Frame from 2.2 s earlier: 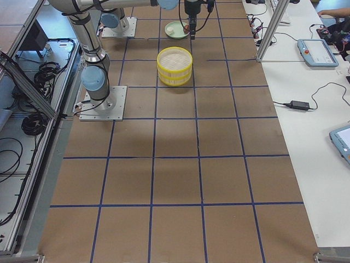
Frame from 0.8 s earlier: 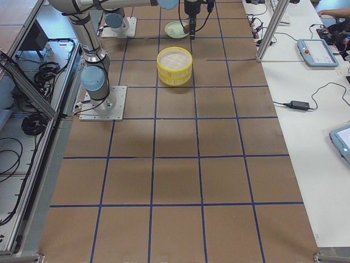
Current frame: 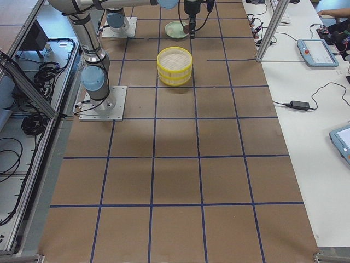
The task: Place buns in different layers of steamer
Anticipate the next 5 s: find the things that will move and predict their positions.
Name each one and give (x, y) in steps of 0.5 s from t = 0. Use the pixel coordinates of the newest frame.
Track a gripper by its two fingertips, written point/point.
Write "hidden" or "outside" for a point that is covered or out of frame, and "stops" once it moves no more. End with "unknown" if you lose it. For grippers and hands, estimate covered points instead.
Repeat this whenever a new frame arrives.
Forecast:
robot's left gripper: outside/(188, 3) (187, 7)/(186, 14) (176, 18)/(176, 24) (171, 24)/(172, 30) (169, 26)/(170, 31) (168, 27)/(168, 32) (168, 28)/(168, 31) (173, 22)/(173, 23) (180, 17)/(180, 18) (182, 18)/(182, 18) (181, 21)/(181, 21)
robot's right gripper: (192, 28)/(192, 39) (192, 28)/(192, 39) (192, 28)/(192, 38) (192, 28)/(192, 39) (185, 42)/(185, 52) (181, 58)/(180, 68) (179, 65)/(179, 75) (178, 68)/(178, 76) (177, 71)/(176, 75) stops

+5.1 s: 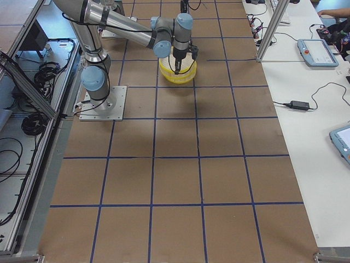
yellow steamer layer: (177, 63) (180, 74) (183, 85) (185, 87) (187, 82) (188, 74) (185, 63) (183, 59) (182, 59) (180, 60) (179, 60)
robot's left gripper: (181, 22)/(181, 22) (180, 28)/(180, 28) (182, 46)/(182, 46) (176, 51)/(178, 54) (180, 35)/(183, 41) (186, 11)/(187, 16) (189, 12)/(189, 17) (186, 20)/(187, 25) (183, 23)/(183, 28) stops
robot's right gripper: (180, 74)/(180, 75) (184, 89)/(184, 90) (185, 102)/(185, 103) (185, 103)/(185, 105) (185, 102)/(185, 103) (190, 84)/(190, 85) (187, 69)/(187, 70) (185, 68)/(185, 69) (184, 69)/(184, 70) (183, 70)/(183, 70) (181, 71)/(181, 72)

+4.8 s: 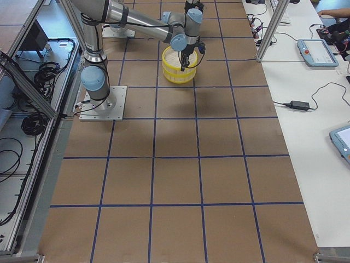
brown bun: hidden hidden hidden (191, 26) (189, 41) (186, 55) stops
robot's left gripper: (184, 24)/(185, 28) (185, 26)/(185, 27) (187, 22)/(187, 22) (190, 21)/(191, 21) (186, 32)/(186, 32) (183, 40)/(185, 41) (189, 28)/(192, 30) (188, 7)/(188, 12) outside outside outside
robot's right gripper: (182, 70)/(182, 71) (181, 70)/(181, 73) (181, 59)/(183, 67) (182, 32)/(184, 42) (189, 27)/(190, 39) (190, 28)/(191, 39) (190, 28)/(191, 39) (190, 28)/(191, 39) (192, 27)/(193, 38) (192, 29)/(193, 41) (193, 30)/(193, 41)

